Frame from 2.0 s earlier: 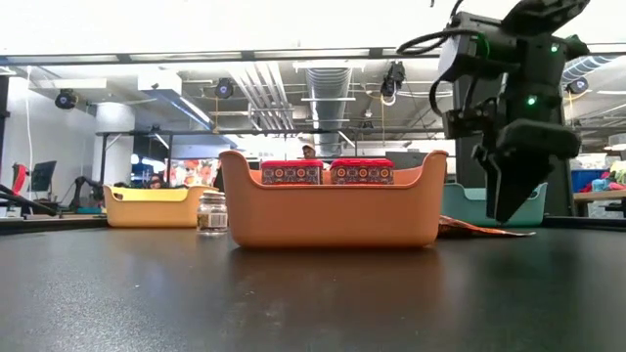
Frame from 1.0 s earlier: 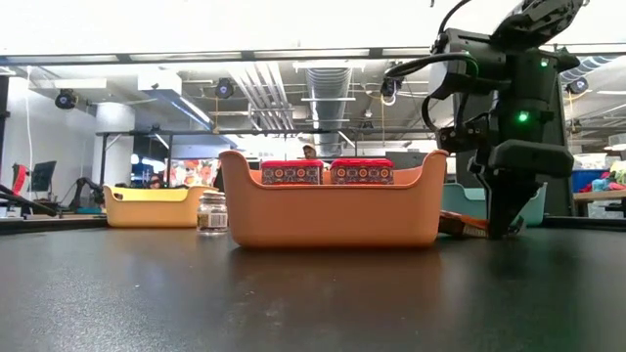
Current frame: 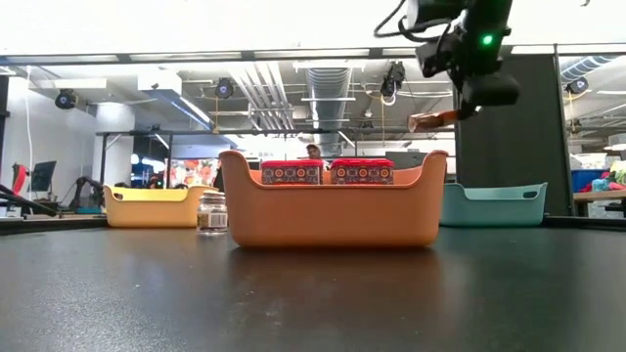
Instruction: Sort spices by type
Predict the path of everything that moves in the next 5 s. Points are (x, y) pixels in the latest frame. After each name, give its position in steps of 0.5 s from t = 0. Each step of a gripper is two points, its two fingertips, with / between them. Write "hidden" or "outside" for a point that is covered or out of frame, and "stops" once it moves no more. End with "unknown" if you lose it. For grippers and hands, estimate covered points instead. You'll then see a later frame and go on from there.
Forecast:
orange spice packet: (440, 119) (466, 144) (492, 168) (509, 184) (520, 194) stops
left gripper: outside outside outside outside outside outside outside (229, 57)/(221, 80) (227, 99)/(220, 110) (222, 141)/(215, 143) (214, 163)/(209, 164)
right gripper: (461, 119)/(459, 114) (484, 142)/(481, 137) (507, 164)/(504, 160) (515, 172)/(501, 170) (514, 170)/(481, 172) (496, 156)/(465, 157) (456, 124)/(449, 121) (430, 119)/(427, 115) (414, 112)/(410, 109) (411, 108)/(408, 104) (417, 112)/(413, 109)

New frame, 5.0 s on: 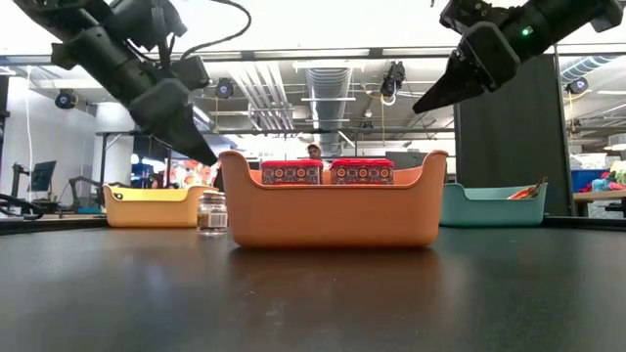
small clear spice jar: (212, 213) (212, 213) (212, 213) (212, 213) (212, 213) (213, 211) (191, 195) (168, 179) (160, 175) (160, 179) (160, 183)
left gripper: (214, 163)/(209, 164) (221, 181)/(216, 181) (222, 197)/(217, 195) (220, 208)/(214, 204) (226, 226)/(218, 219) (228, 223)/(221, 218) (205, 203)/(191, 198) (183, 182)/(161, 178) (175, 178)/(148, 174) (176, 184)/(148, 182) (177, 191)/(147, 189)
right gripper: (417, 112)/(413, 109) (417, 114)/(413, 110) (418, 115)/(414, 111) (419, 116)/(415, 112) (419, 117)/(415, 113) (421, 121)/(417, 117) stops

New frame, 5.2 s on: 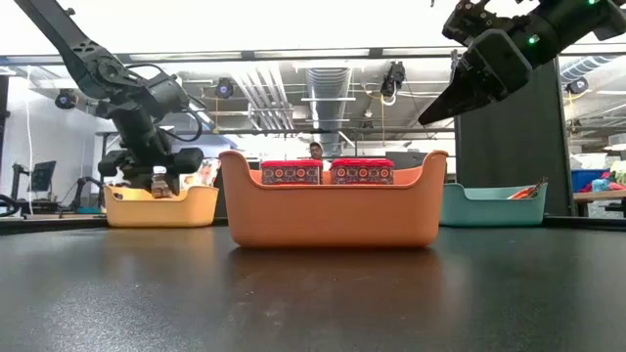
small clear spice jar: (160, 185) (163, 190) (161, 191) (160, 191) (158, 193) (161, 189) (169, 182) (169, 193) (167, 202) (167, 207) (167, 209)
left gripper: (177, 194)/(147, 192) (179, 198)/(152, 196) (177, 198)/(149, 196) (176, 198)/(149, 196) (173, 199)/(146, 197) (176, 196)/(149, 193) (183, 189)/(156, 186) (182, 196)/(156, 193) (182, 198)/(156, 195) (182, 198)/(160, 195) (187, 191)/(168, 188)

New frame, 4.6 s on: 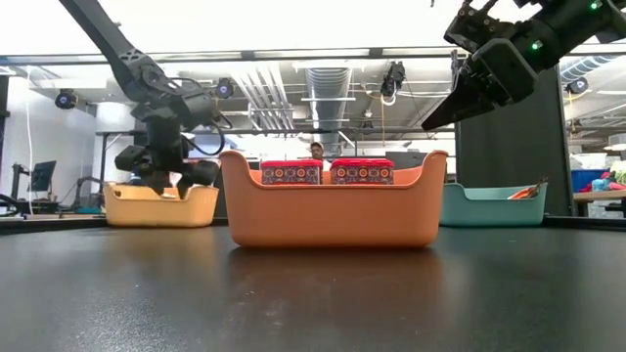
left gripper: (182, 198)/(160, 195) (189, 189)/(170, 187) (173, 190)/(166, 188) (168, 195)/(165, 193) (168, 200)/(165, 198) (169, 200)/(166, 198) (173, 196)/(170, 194) (176, 192)/(173, 190) (191, 168)/(188, 166) (212, 96)/(208, 97) (210, 49)/(207, 55)
right gripper: (425, 129)/(422, 125) (425, 129)/(422, 125) (425, 129)/(422, 125) (425, 129)/(422, 125) (425, 129)/(422, 125) (425, 129)/(422, 125) (425, 129)/(422, 125) (425, 129)/(422, 125) (427, 133)/(424, 129) (411, 96)/(409, 96) (404, 35)/(403, 39)

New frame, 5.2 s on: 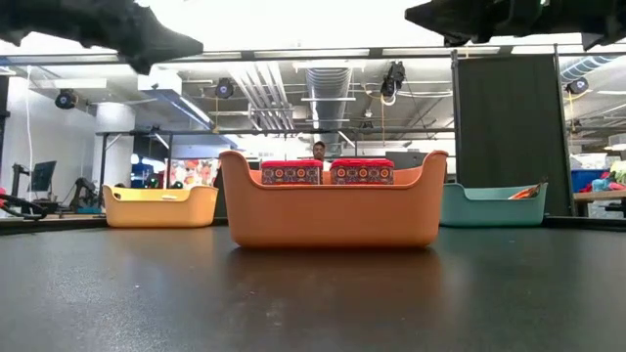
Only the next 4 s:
left gripper: (202, 45)/(200, 52) (180, 56)/(177, 63) (172, 77)/(169, 82) (166, 93)/(164, 98) (166, 96)/(165, 101) (167, 99)/(166, 104) stops
right gripper: (406, 12)/(405, 17) (453, 10)/(450, 15) (488, 15)/(485, 20) (515, 19)/(513, 24) outside outside outside outside outside

